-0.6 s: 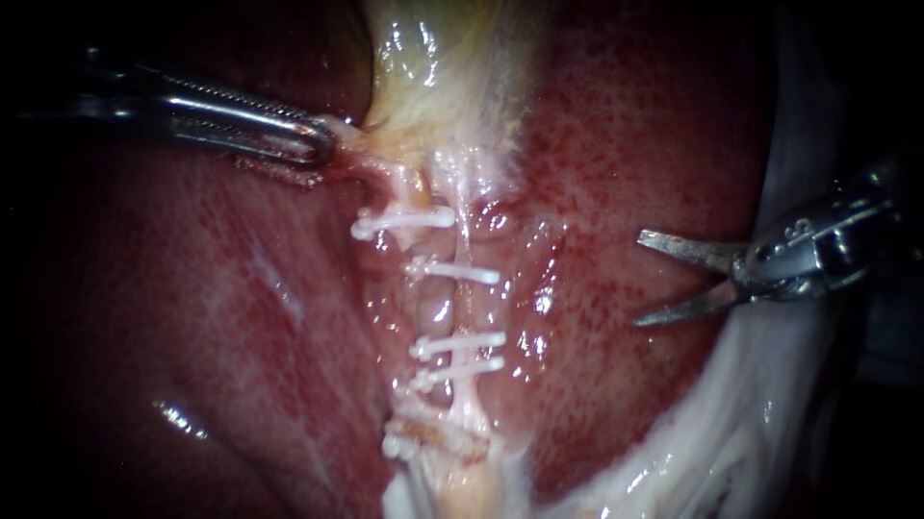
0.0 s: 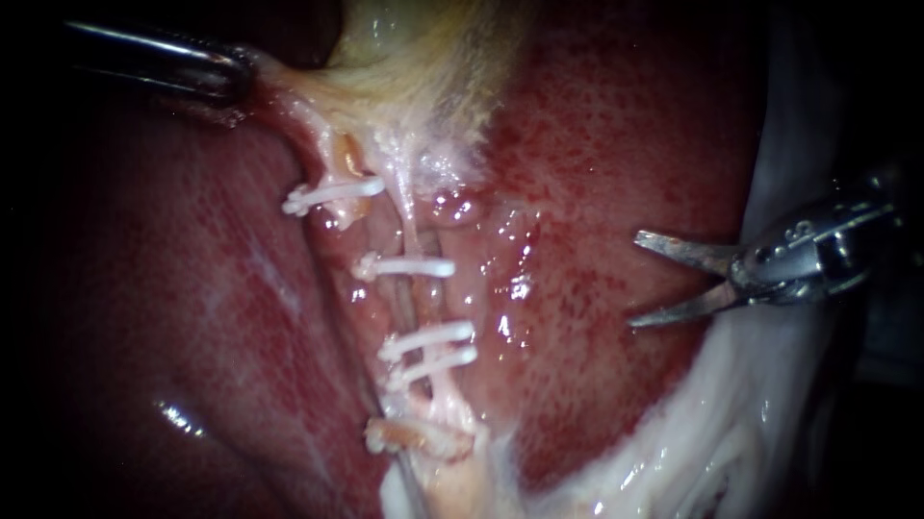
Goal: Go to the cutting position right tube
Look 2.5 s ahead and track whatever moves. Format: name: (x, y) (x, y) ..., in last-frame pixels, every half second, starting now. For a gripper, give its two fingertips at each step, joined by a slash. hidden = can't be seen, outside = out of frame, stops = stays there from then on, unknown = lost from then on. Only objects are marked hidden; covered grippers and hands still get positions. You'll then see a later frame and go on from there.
right gripper: (635, 236)/(630, 323) (566, 254)/(553, 331) (497, 272)/(476, 339) (427, 290)/(400, 347) (368, 299)/(369, 354) (321, 307)/(344, 359)

